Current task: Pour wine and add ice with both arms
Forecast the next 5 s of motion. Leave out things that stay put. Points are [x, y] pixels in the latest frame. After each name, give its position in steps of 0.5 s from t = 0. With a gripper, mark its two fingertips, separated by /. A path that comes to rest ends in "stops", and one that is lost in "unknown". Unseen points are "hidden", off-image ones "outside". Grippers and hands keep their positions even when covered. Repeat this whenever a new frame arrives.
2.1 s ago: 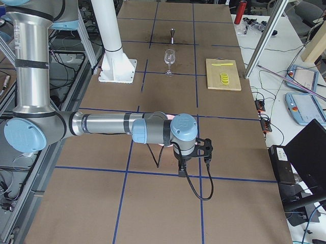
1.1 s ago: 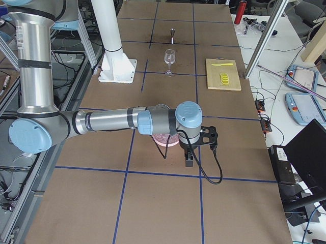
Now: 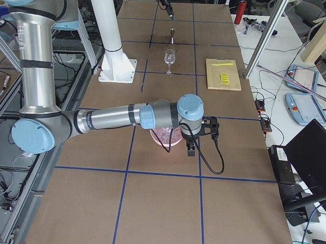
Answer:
steel jigger: [172, 36] [172, 36] [172, 36] [172, 36] [172, 36] [172, 36] [172, 36] [172, 36] [172, 36] [174, 32] [177, 28]
robot's left gripper: [173, 15]/[173, 18] [166, 22]/[166, 26] [163, 27]/[163, 33] [167, 31]/[167, 36] [170, 30]/[171, 35] [171, 34]/[171, 39] [172, 34]/[172, 38] [172, 34]/[173, 38] [173, 36]/[173, 37] [173, 34]/[173, 35] [176, 29]/[176, 31]
robot's right gripper: [190, 135]/[191, 153] [191, 130]/[191, 148] [192, 126]/[192, 144] [191, 126]/[192, 143] [191, 126]/[191, 143] [191, 126]/[191, 143] stops

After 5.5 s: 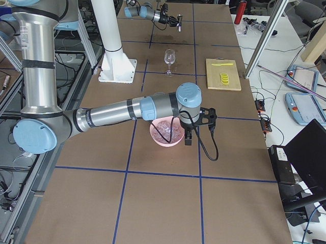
steel jigger: [179, 23] [182, 23] [183, 25] [183, 26] [181, 29] [179, 32] [177, 35] [176, 36] [175, 38] stops
robot's left gripper: [180, 24]/[180, 25] [183, 24]/[183, 25] [184, 25]/[184, 27] [185, 26]/[184, 27] [183, 30]/[182, 31] [180, 33]/[179, 35] [179, 36]/[178, 38] [178, 38]/[176, 41] stops
robot's right gripper: [190, 125]/[189, 142] [187, 114]/[185, 130] [181, 110]/[177, 125] [176, 112]/[170, 125] [172, 114]/[166, 127] [171, 114]/[166, 127] [171, 114]/[165, 126] [171, 112]/[165, 125] stops

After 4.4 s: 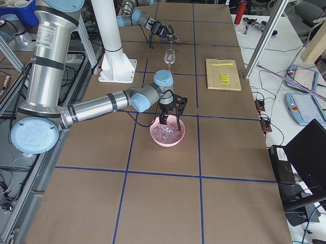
robot's right gripper: [170, 111]/[165, 124] [170, 111]/[165, 123] [170, 111]/[165, 123] [170, 111]/[165, 123] [170, 111]/[165, 123] [170, 111]/[165, 123] [170, 112]/[165, 124] [170, 117]/[165, 129] [169, 123]/[162, 134] [169, 123]/[162, 134] [172, 123]/[166, 134]

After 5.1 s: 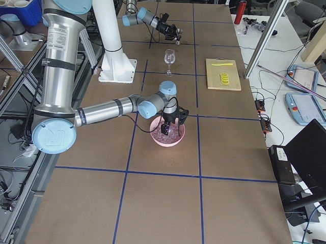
steel jigger: [178, 37] [178, 37] [179, 37] [179, 36] [179, 36] [178, 35] [178, 34] [176, 33] [176, 31] [177, 28] hidden
clear ice cube: [164, 133] [163, 133] [163, 132] [163, 131] [163, 126] [164, 122] [165, 116] [168, 106] [171, 93] [176, 72] [176, 64]
robot's left gripper: [180, 38]/[179, 40] [180, 38]/[179, 40] [180, 38]/[179, 40] [180, 38]/[179, 40] [181, 38]/[180, 40] [181, 38]/[180, 40] [179, 35]/[178, 37] [176, 36]/[175, 37] [177, 30]/[177, 31] stops
robot's right gripper: [172, 124]/[166, 134] [173, 124]/[167, 134] [171, 125]/[165, 134] [169, 127]/[165, 133] [167, 127]/[166, 129] [168, 124]/[166, 127] [172, 116]/[171, 119] [176, 107]/[175, 110] [182, 90]/[181, 93] [185, 70]/[185, 73] [185, 54]/[184, 58]

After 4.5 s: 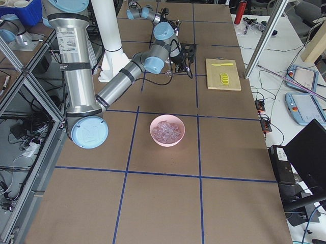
clear ice cube: [176, 72] [176, 64] [177, 56] [177, 50] [176, 50] [175, 50] [174, 50] [174, 50] [173, 50] [172, 50] [169, 50]
robot's left gripper: [178, 29]/[178, 30] [178, 30]/[178, 31] [178, 33]/[178, 34] [178, 34]/[178, 35] [178, 34]/[178, 36] [178, 34]/[178, 36] [177, 32]/[178, 36] [176, 30]/[176, 36] [174, 31]/[173, 37] [172, 28]/[170, 34] [173, 23]/[170, 29]
robot's right gripper: [185, 69]/[185, 73] [185, 54]/[184, 57] [184, 45]/[184, 49] [183, 44]/[183, 48] [183, 44]/[182, 48] [182, 44]/[182, 47] [181, 44]/[181, 47] [180, 44]/[180, 47] [180, 44]/[180, 47] [178, 44]/[178, 47] [173, 44]/[173, 47]

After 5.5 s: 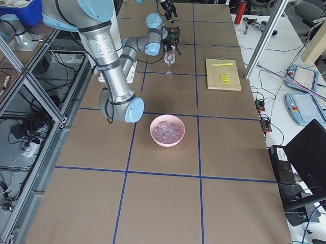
clear ice cube: [167, 51] [166, 52] [166, 53] [166, 54] [167, 56] [168, 58] [170, 60] stops
robot's left gripper: [175, 18]/[172, 24] [176, 16]/[172, 22] [176, 16]/[172, 21] [176, 14]/[172, 20] [178, 12]/[174, 18] [183, 9]/[179, 14] [191, 2]/[187, 7] outside outside outside outside
robot's right gripper: [171, 46]/[171, 49] [169, 48]/[169, 51] [169, 47]/[168, 51] [169, 42]/[167, 54] [171, 43]/[170, 55] [179, 52]/[178, 62] [190, 73]/[192, 82] [197, 100]/[202, 111] [195, 124]/[199, 140] [192, 135]/[195, 151] [189, 139]/[191, 156]

